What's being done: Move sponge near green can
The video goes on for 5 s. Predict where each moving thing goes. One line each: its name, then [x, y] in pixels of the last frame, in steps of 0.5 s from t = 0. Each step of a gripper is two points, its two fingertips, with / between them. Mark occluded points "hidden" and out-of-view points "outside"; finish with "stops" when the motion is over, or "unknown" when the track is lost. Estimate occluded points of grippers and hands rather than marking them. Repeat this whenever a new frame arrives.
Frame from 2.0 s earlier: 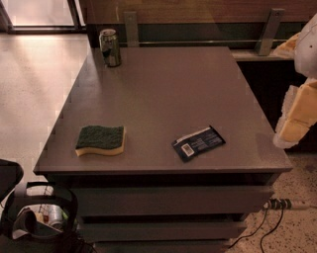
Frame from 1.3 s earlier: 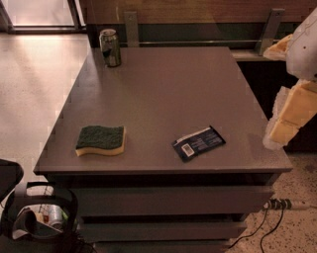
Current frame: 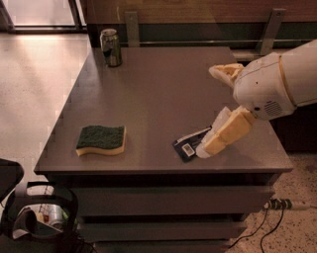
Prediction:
robot gripper: [200, 154]/[210, 70] [172, 157]/[183, 78] [162, 158]/[174, 81] [145, 153]/[156, 81] [132, 156]/[142, 88] [119, 162]/[129, 97] [110, 168]/[118, 107] [106, 167]/[111, 117] [103, 163]/[106, 124] [102, 159]/[104, 128] [102, 157]/[104, 128]

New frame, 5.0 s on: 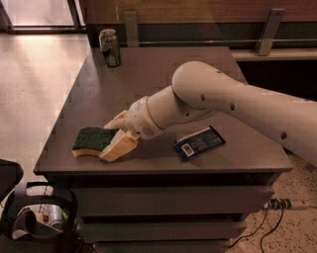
green and yellow sponge: [97, 142] [116, 127] [136, 105] [146, 90] [150, 79] [147, 68] [148, 60] [144, 56] [142, 55] [142, 56] [145, 59]
robot gripper: [102, 157]/[104, 128] [120, 139]/[122, 115] [140, 116]/[144, 95] [150, 99]/[153, 82] [152, 86]/[156, 73] [149, 77]/[153, 64] [149, 70]/[153, 57] [145, 66]/[149, 53] [143, 66]/[147, 52] [141, 67]/[146, 52] [140, 69]/[147, 52]

